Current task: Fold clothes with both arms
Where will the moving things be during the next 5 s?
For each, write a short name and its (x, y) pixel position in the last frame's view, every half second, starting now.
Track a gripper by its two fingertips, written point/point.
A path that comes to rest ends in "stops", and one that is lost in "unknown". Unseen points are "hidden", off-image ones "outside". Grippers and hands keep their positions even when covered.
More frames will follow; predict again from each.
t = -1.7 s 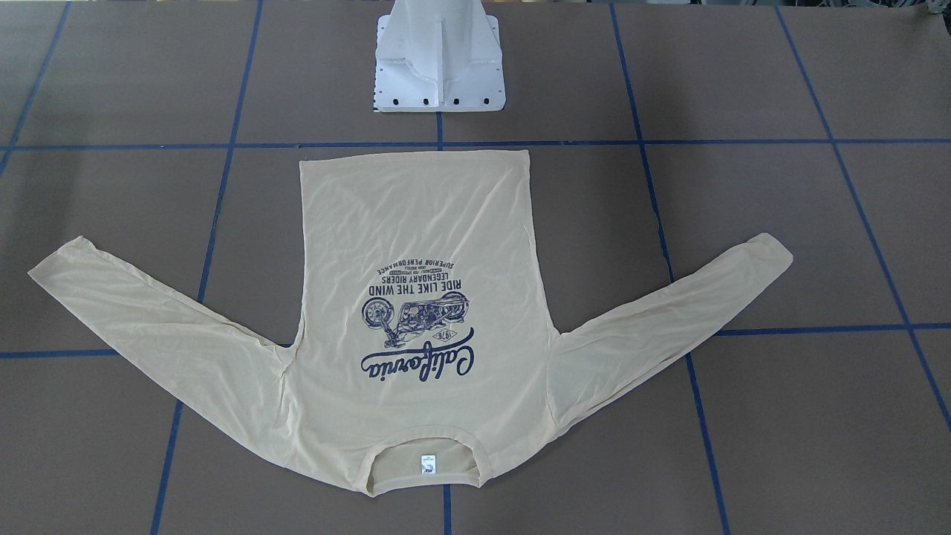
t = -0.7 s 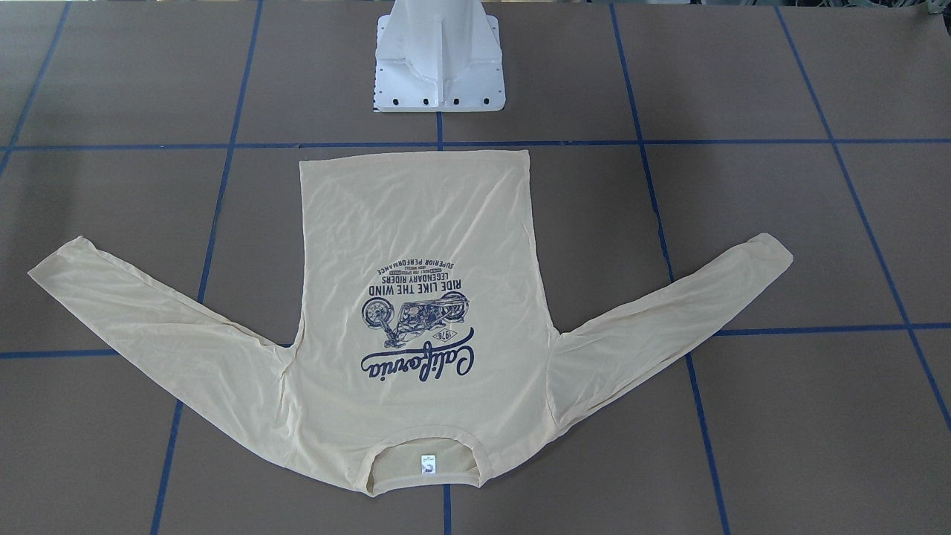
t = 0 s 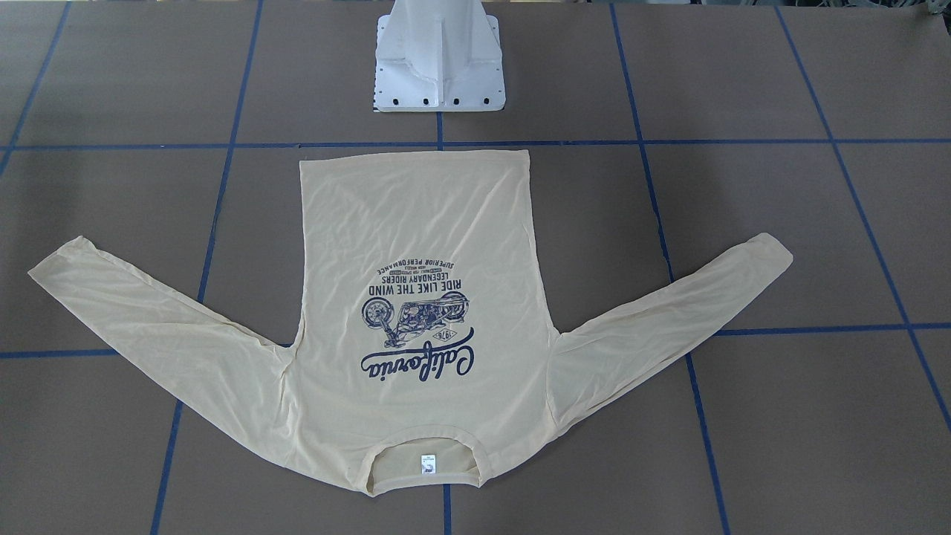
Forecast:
robot's right gripper: outside outside (41, 268)/outside (44, 279)/outside (55, 279)/(24, 284) (44, 270)/(17, 274) (48, 273)/(23, 277) (54, 280)/(29, 284) (51, 279)/(26, 283) stops

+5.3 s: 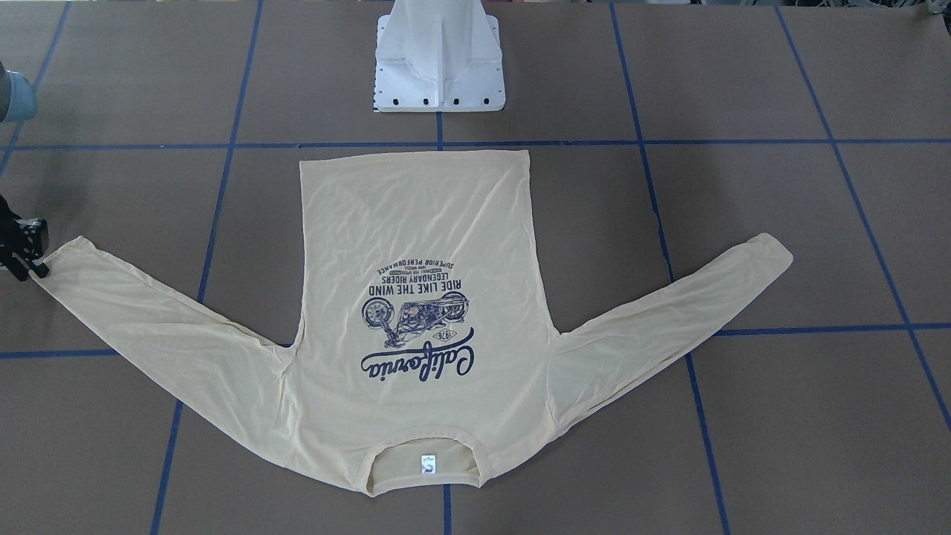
cream long-sleeve shirt: (416, 330) (416, 330) (416, 330) (417, 330) (417, 331) (426, 331) (440, 331) (450, 329) (458, 327) stops
robot's left gripper: outside outside outside outside outside outside outside outside outside outside outside/(946, 227)
robot's right gripper: (47, 277)/(28, 280) (47, 275)/(28, 279) (47, 274)/(29, 278) (42, 276)/(41, 277) (48, 279)/(46, 279) (142, 296)/(140, 296) (356, 333)/(355, 333) (525, 355)/(523, 355) (571, 336)/(567, 336) (603, 339)/(568, 338) (564, 346)/(496, 341)

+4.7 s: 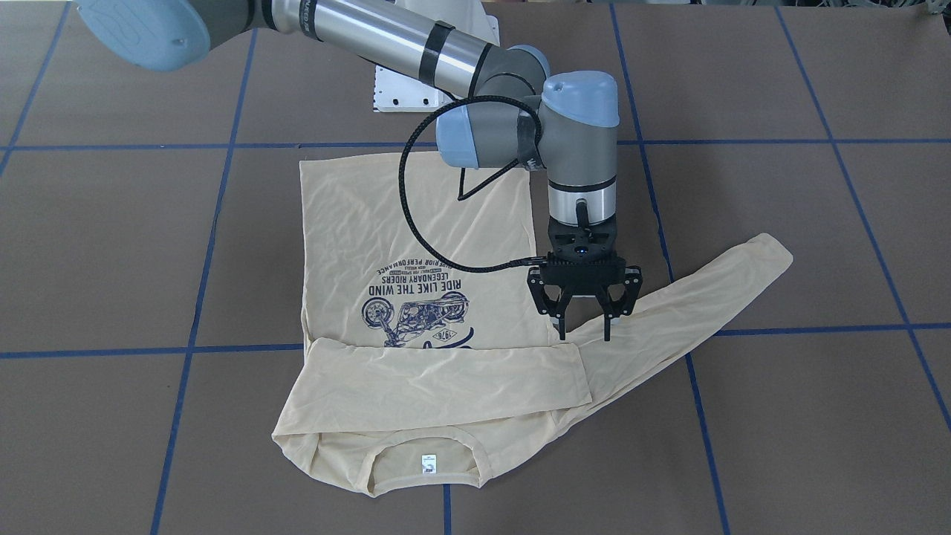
robot's left gripper: outside outside/(905, 239) (889, 268)/(831, 251) (861, 267)/(808, 256) (830, 268)/(786, 260) (809, 266)/(772, 259) (799, 264)/(765, 257) (798, 261)/(767, 255) (783, 260)/(778, 259) (773, 251)/(772, 250) (731, 244)/(730, 244)
robot's right gripper: (610, 342)/(552, 339) (494, 343)/(423, 340) (261, 294)/(186, 304) (85, 251)/(5, 271) (37, 236)/outside stops

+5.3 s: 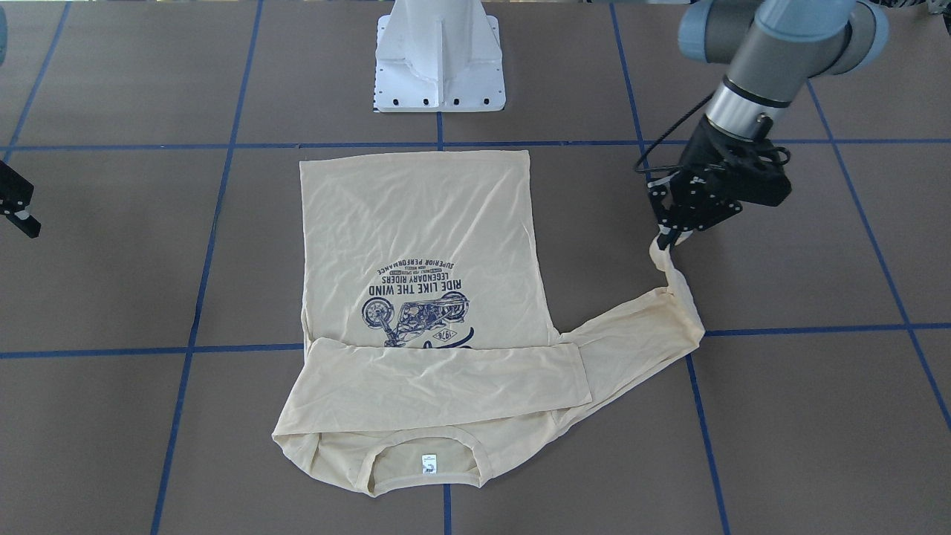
cream long-sleeve shirt: (447, 328) (440, 328) (433, 327) (427, 327) stops
robot's left gripper: (669, 247)/(668, 247) (530, 270)/(529, 270) (413, 317)/(411, 317) (355, 328)/(354, 328) (305, 341)/(303, 341) (308, 340)/(266, 353) (355, 315)/(290, 322) (476, 263)/(418, 257) (554, 213)/(502, 204) (568, 189)/(521, 183) (552, 166)/(513, 162)
robot's right gripper: (36, 235)/outside (35, 236)/outside (35, 236)/outside (35, 236)/outside (35, 236)/outside (35, 236)/outside (45, 236)/outside (146, 222)/(82, 235) (255, 178)/(200, 184) (294, 153)/(243, 158) (299, 149)/(248, 154)

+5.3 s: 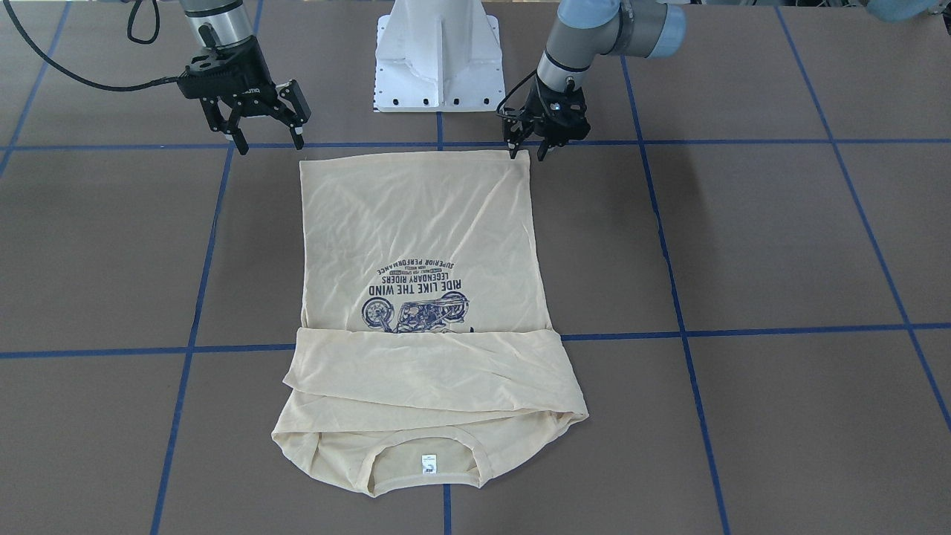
robot's left gripper: (540, 158)/(513, 156) (536, 157)/(514, 156) (536, 157)/(515, 156) (531, 155)/(516, 154) (524, 154)/(521, 154) (519, 147)/(518, 146) stops
robot's right gripper: (300, 149)/(249, 154) (301, 149)/(250, 154) (301, 149)/(250, 154) (301, 149)/(250, 154) (301, 149)/(249, 154) (300, 153)/(249, 157) (302, 164)/(253, 169) (310, 164)/(270, 169) (312, 162)/(287, 165) (320, 163)/(298, 165) (317, 164)/(306, 165)

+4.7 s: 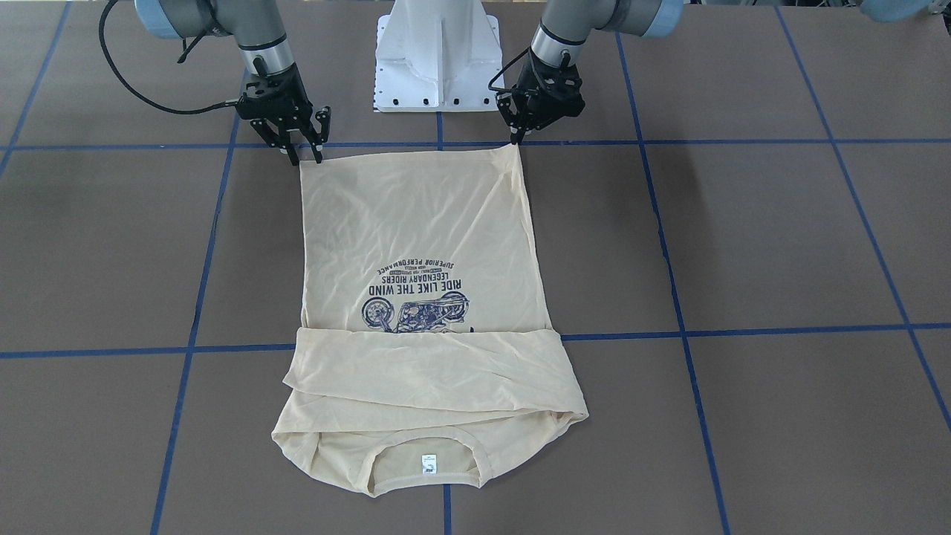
cream long-sleeve shirt: (425, 325) (425, 325) (425, 325) (425, 312) (427, 268) (429, 211) (434, 242) (437, 265) (438, 270) (439, 274) (440, 278)
robot's left gripper: (515, 143)/(515, 143) (516, 144)/(515, 144) (515, 143)/(514, 143) (512, 124)/(511, 124) (509, 41)/(508, 41) (511, 21)/(510, 20) (540, 118)/(539, 118) (559, 158)/(559, 158) (556, 210)/(556, 210) (562, 266)/(561, 266) (571, 287)/(570, 287)
robot's right gripper: (321, 163)/(301, 165) (311, 165)/(310, 166) (309, 167)/(308, 167) (315, 142)/(314, 142) (318, 61)/(317, 62) (311, 61)/(311, 61) (303, 155)/(302, 156) (292, 221)/(292, 221) (309, 274)/(308, 274) (312, 312)/(312, 312) (307, 326)/(307, 326)

